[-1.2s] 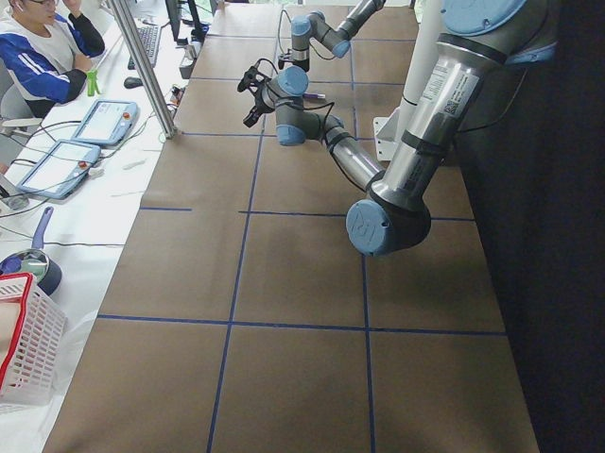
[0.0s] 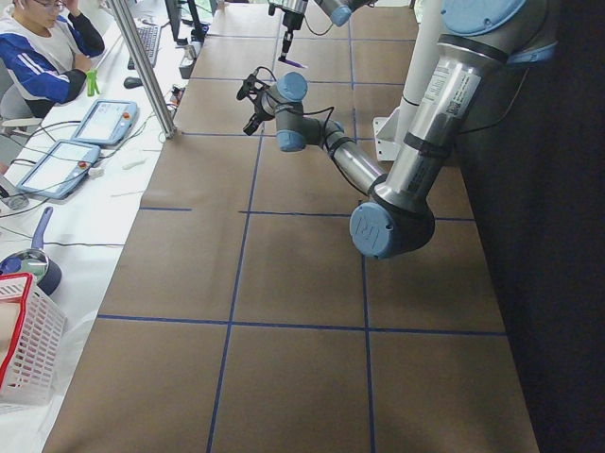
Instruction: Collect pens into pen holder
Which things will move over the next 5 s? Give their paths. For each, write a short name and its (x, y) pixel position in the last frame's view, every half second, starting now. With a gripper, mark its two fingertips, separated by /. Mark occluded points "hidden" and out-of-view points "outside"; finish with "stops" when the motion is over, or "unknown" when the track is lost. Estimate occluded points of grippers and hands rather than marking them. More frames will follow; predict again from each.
purple pen: (293, 63) (287, 64) (286, 73) (289, 88) (291, 102) hidden hidden hidden hidden (295, 123) (295, 123)
robot's left gripper: (246, 131)/(258, 111) (246, 139)/(258, 119) (245, 149)/(256, 129) (247, 162)/(257, 142) (250, 169)/(259, 148) (250, 170)/(259, 149) (250, 170)/(259, 149) (250, 171)/(260, 149) (245, 179)/(254, 157) (235, 194)/(246, 172) (236, 215)/(246, 192)
robot's right gripper: (281, 62)/(281, 61) (274, 56)/(273, 55) (278, 70)/(277, 69) (285, 88)/(284, 87) (284, 98)/(282, 96) (284, 103)/(282, 101) (288, 108)/(285, 103) (292, 105)/(284, 96) (282, 85)/(275, 75) (268, 42)/(263, 29) (280, 6)/outside

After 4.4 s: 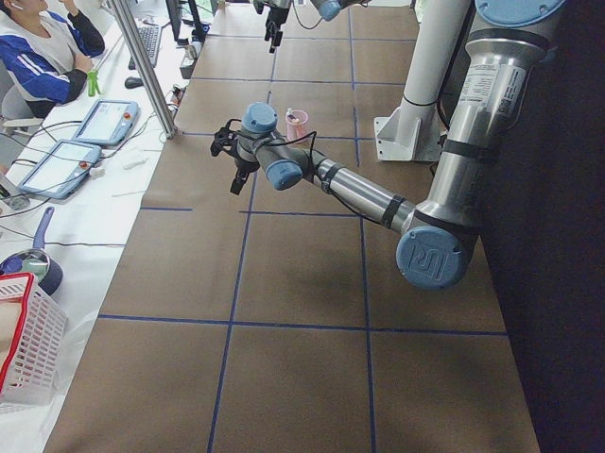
robot's left gripper: (236, 192)/(247, 170) (236, 207)/(246, 185) (236, 233)/(246, 209) (244, 283)/(254, 255) (254, 340)/(260, 306) (266, 343)/(271, 308) (270, 335)/(275, 300) stops
robot's right gripper: (270, 53)/(265, 41) (275, 10)/outside (295, 4)/outside (298, 7)/outside (304, 9)/(305, 2) (307, 4)/outside stops

